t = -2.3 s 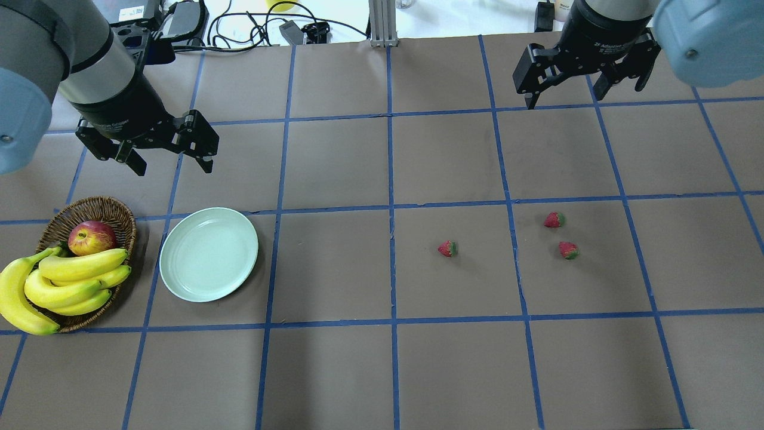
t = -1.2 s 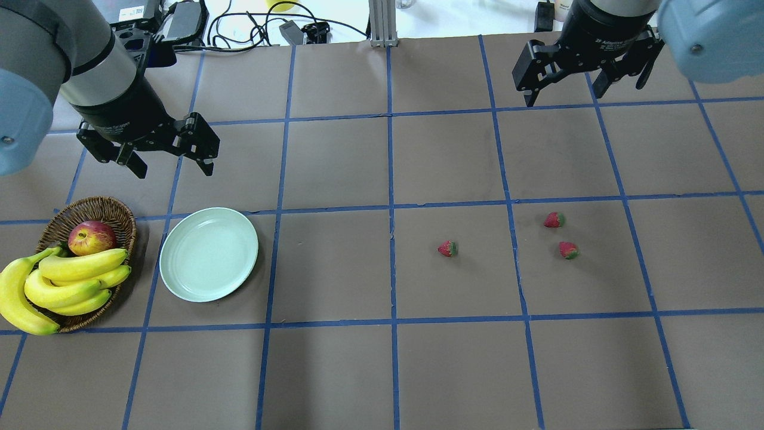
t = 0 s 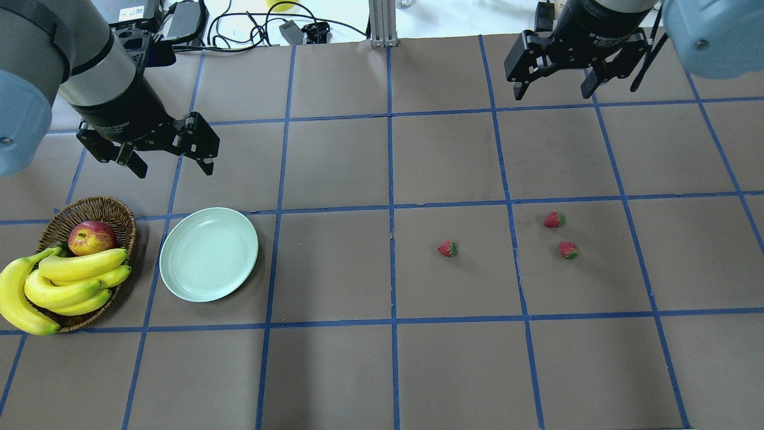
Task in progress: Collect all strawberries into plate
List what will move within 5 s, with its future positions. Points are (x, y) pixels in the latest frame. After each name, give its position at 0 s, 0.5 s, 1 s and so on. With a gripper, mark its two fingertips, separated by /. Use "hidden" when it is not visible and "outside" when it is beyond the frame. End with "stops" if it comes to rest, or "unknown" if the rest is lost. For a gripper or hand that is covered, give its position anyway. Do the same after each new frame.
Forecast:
red strawberry: (448, 248) (448, 248) (448, 248) (448, 248) (448, 248) (448, 248) (448, 248) (447, 248) (440, 239) (403, 217) (353, 230)
robot's right gripper: (518, 95)/(580, 94) (505, 79)/(566, 77) (443, 136)/(495, 135) (428, 204)/(472, 197) (422, 230)/(461, 215) (428, 260)/(459, 239) (432, 266)/(457, 245) (438, 262)/(453, 248) (435, 246)/(446, 238) (403, 217)/(416, 211) (349, 231)/(365, 230)

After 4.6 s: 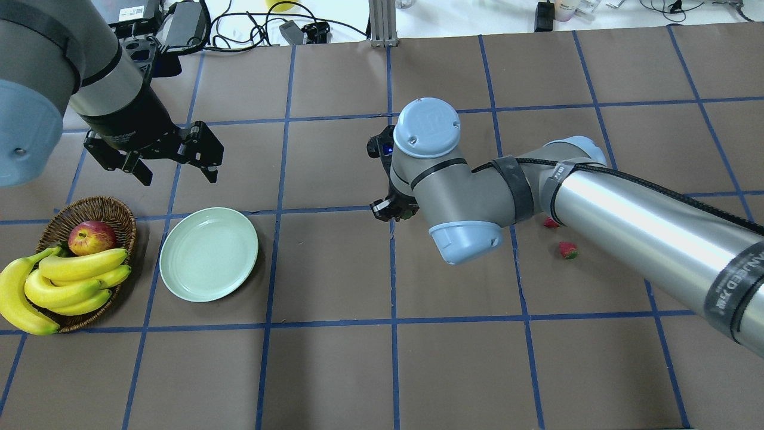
red strawberry: (399, 215) (348, 231) (324, 243) stops
red strawberry: (554, 220) hidden hidden hidden hidden hidden (554, 220) (554, 220) (554, 220) (554, 220) (552, 201)
robot's right gripper: (397, 217)/(411, 212) (345, 232)/(360, 232) (325, 241)/(343, 243) (328, 231)/(371, 234) (434, 181)/(483, 183) (530, 189)/(576, 187) (548, 217)/(591, 212) (542, 225)/(583, 218) (538, 225)/(572, 220) (545, 226)/(566, 222) (547, 212)/(562, 210)

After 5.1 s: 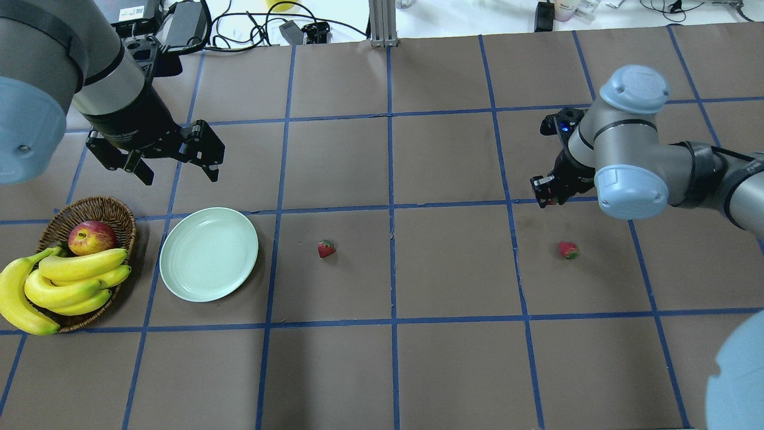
red strawberry: (552, 197) (467, 190) (392, 218) (353, 243) stops
robot's right gripper: (541, 205)/(557, 202) (458, 191)/(475, 190) (384, 220)/(401, 220) (350, 247)/(366, 249) (337, 250)/(367, 254) (388, 218)/(433, 221) (512, 212)/(558, 209) (566, 244)/(608, 236) (553, 258)/(595, 250) (547, 253)/(586, 246) (549, 256)/(579, 250)

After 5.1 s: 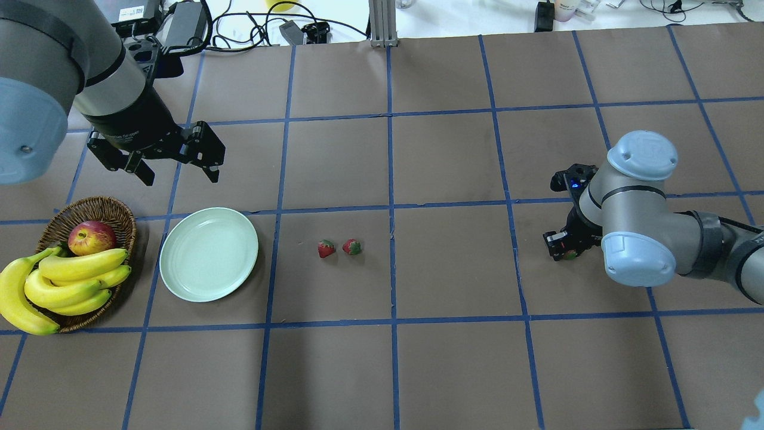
red strawberry: (568, 250) (558, 238) (480, 212) (403, 242) (380, 260) (364, 272) stops
robot's left gripper: (156, 184)/(214, 179) (156, 184)/(214, 178) (156, 184)/(214, 178) (156, 184)/(214, 178) (156, 184)/(214, 178) (156, 185)/(215, 180) (164, 185)/(221, 179) (190, 190)/(242, 182) (229, 208)/(276, 197) (265, 235)/(309, 231) (283, 251)/(321, 255)
robot's right gripper: (553, 256)/(576, 252) (557, 242)/(572, 238) (470, 216)/(487, 214) (371, 260)/(387, 260) (356, 275)/(372, 275) (344, 256)/(382, 260) (394, 215)/(443, 218) (489, 152)/(545, 149) (525, 81)/(589, 78) (529, 73)/(593, 69) (539, 70)/(605, 64)

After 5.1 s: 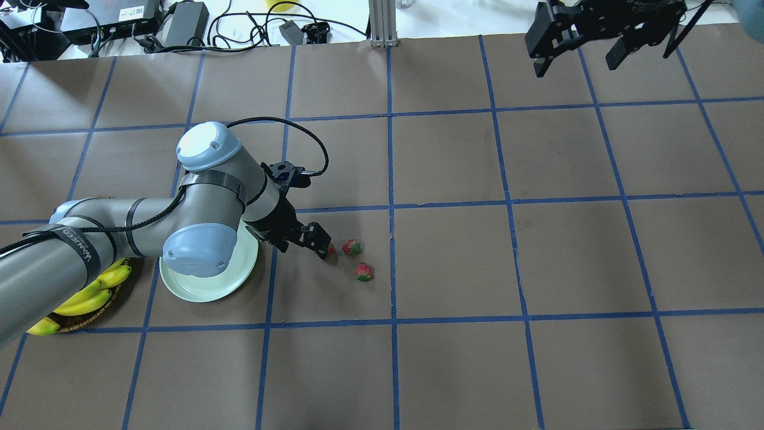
red strawberry: (326, 248) (326, 248) (326, 248) (324, 243) (278, 217) (191, 217) (181, 236) (185, 244) stops
robot's left gripper: (288, 251)/(324, 255) (303, 249)/(337, 252) (311, 253)/(341, 257) (321, 249)/(332, 250) (274, 221)/(286, 222) (189, 225)/(203, 224) (178, 245)/(193, 243) (171, 232)/(211, 225) (226, 205)/(267, 191) (296, 213)/(335, 193) (329, 235)/(364, 212)
robot's right gripper: (539, 71)/(606, 65) (537, 75)/(603, 68) (537, 76)/(603, 70) (551, 88)/(619, 79) (557, 98)/(627, 88) stops

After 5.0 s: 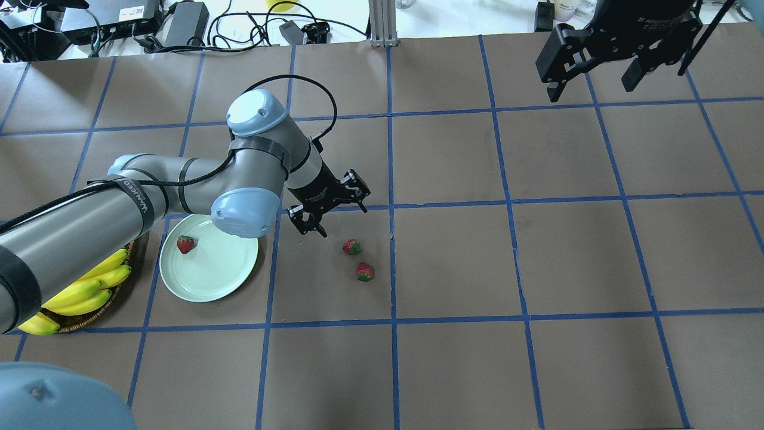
red strawberry: (352, 247) (355, 244) (358, 240) (344, 236) (277, 229) (210, 222) (202, 221) (213, 223) (219, 222) (217, 222) hidden
robot's left gripper: (327, 234)/(363, 211) (340, 247)/(370, 225) (355, 241)/(360, 237) (351, 224)/(355, 221) (291, 198)/(296, 196) (203, 207)/(208, 206) (191, 227)/(197, 226) (185, 217)/(216, 212) (249, 212)/(292, 198) (323, 239)/(364, 221) (338, 267)/(378, 250)

